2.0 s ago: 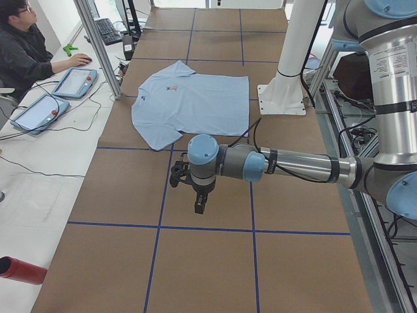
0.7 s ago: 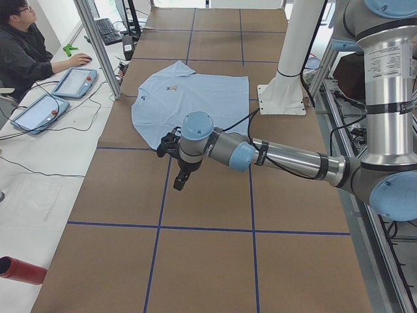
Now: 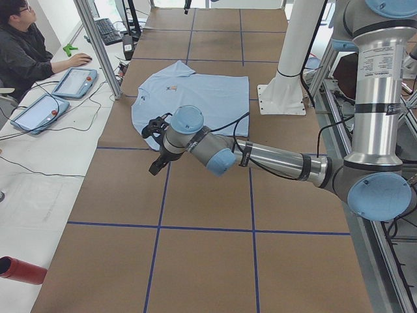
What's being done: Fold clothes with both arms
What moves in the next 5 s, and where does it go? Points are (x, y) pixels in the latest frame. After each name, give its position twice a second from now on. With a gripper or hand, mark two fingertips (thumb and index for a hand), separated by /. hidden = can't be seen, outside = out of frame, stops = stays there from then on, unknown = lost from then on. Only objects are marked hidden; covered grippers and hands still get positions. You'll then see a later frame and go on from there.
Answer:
robot's right gripper: (186, 15)/(186, 11) (179, 45)/(181, 40) (179, 61)/(179, 57) (180, 63)/(180, 60) (180, 63)/(180, 61) (175, 63)/(175, 63) (171, 64)/(171, 64) (172, 70)/(172, 70) (168, 75)/(168, 75) (167, 78)/(167, 78) (169, 81)/(169, 81)

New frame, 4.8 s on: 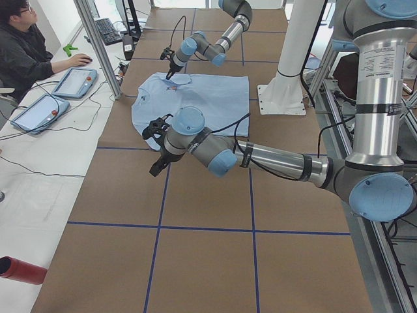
robot's left gripper: (156, 172)/(172, 157) (155, 172)/(171, 157) (150, 161)/(167, 147) (143, 144)/(156, 129) (144, 137)/(152, 124) (147, 143)/(150, 136) (148, 148)/(150, 143) (153, 149)/(154, 145) (154, 150)/(156, 147) (156, 149)/(157, 147) (157, 136)/(157, 135)
robot's right gripper: (168, 80)/(168, 80) (168, 82)/(169, 81) (162, 77)/(166, 69) (164, 47)/(165, 40) (171, 21)/(169, 16) (175, 14)/(173, 8) stops

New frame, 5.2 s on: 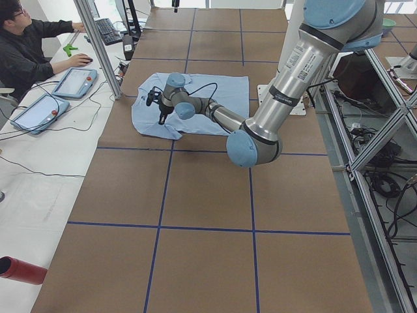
hand on the right: (85, 58)/(91, 59) (85, 58)/(91, 59) (85, 58)/(92, 59) (85, 58)/(92, 59) (85, 58)/(92, 59) (85, 58)/(92, 59) (84, 58)/(91, 58) (83, 57)/(89, 56) (82, 57)/(88, 55) (94, 49)/(101, 47) (100, 44)/(108, 43)
robot's left gripper: (160, 127)/(160, 126) (164, 114)/(165, 113) (166, 111)/(166, 111) (168, 110)/(170, 103) (178, 109)/(182, 97) (198, 113)/(201, 100) (218, 122)/(218, 110) (231, 135)/(230, 125) (239, 137)/(238, 128) (242, 137)/(242, 129) (245, 137)/(244, 130)
robot's right gripper: (176, 14)/(174, 8) (176, 14)/(174, 9) (176, 14)/(174, 9) (177, 18)/(176, 13) (191, 34)/(193, 28) (213, 50)/(217, 46) (232, 58)/(237, 55) (237, 60)/(241, 57) stops

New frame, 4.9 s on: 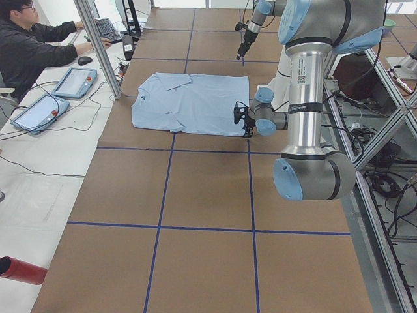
hand on the right: (102, 43)/(111, 42) (87, 48)/(95, 47) (84, 54)/(92, 53) (84, 58)/(91, 58) stops
robot's left gripper: (245, 137)/(244, 129) (245, 136)/(245, 131) (245, 133)/(245, 132) (245, 128)/(245, 128) (245, 125)/(245, 125) stops
robot's right gripper: (238, 60)/(242, 58) (238, 61)/(243, 58) (240, 63)/(244, 61) (244, 72)/(248, 69) (246, 76)/(250, 73) (246, 78)/(249, 75) (246, 78)/(248, 75) stops

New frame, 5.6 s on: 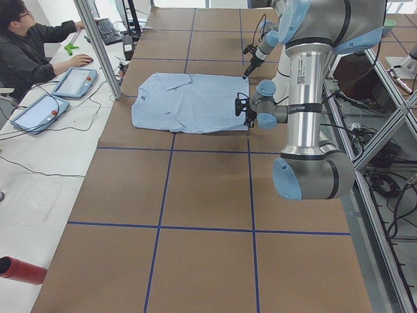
light blue t-shirt: (191, 103) (191, 103) (191, 103) (191, 102) (195, 101) (200, 100) (202, 100) (197, 101) (193, 102) stops
green-handled reacher tool: (75, 40) (75, 40) (75, 40) (75, 40) (75, 40) (75, 40) (75, 40) (75, 40) (70, 37) (29, 15) hidden
hand on the right: (85, 58)/(92, 59) (85, 58)/(92, 59) (85, 58)/(92, 59) (85, 58)/(92, 59) (84, 58)/(92, 58) (84, 58)/(91, 58) (82, 56)/(89, 56) (76, 51)/(82, 52) (66, 43)/(71, 46) (26, 18)/(33, 22) outside
robot's left gripper: (245, 124)/(245, 124) (245, 124)/(245, 124) (245, 124)/(245, 124) (246, 122)/(246, 122) (254, 102)/(254, 102) (259, 85)/(259, 85) (231, 87)/(231, 87) (198, 96)/(199, 96) (178, 108)/(178, 108) (169, 120)/(169, 119) (168, 122)/(168, 122)
robot's right gripper: (244, 79)/(247, 76) (245, 80)/(248, 77) (246, 79)/(247, 78) (244, 75)/(244, 75) (249, 53)/(249, 52) (247, 42)/(247, 42) (228, 40)/(228, 40) (203, 49)/(203, 48) (185, 60)/(186, 60) (178, 66)/(178, 66) (177, 66)/(177, 66)

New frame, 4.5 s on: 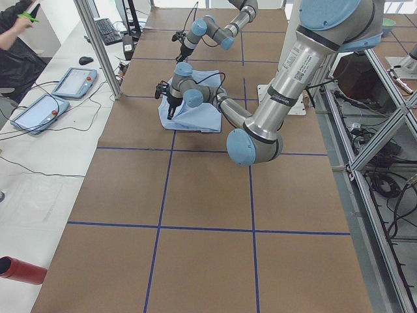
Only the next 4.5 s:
robot's left gripper: (169, 120)/(169, 119) (168, 122)/(168, 122) (167, 121)/(167, 121) (167, 122)/(167, 121) (170, 125)/(174, 115) (196, 128)/(199, 116) (211, 132)/(213, 121) (214, 132)/(215, 125) (215, 131)/(216, 127) (216, 130)/(216, 130)
robot's right gripper: (178, 66)/(178, 66) (177, 66)/(177, 66) (177, 65)/(177, 65) (176, 66)/(177, 65) (174, 65)/(179, 60) (176, 62)/(180, 55) stops

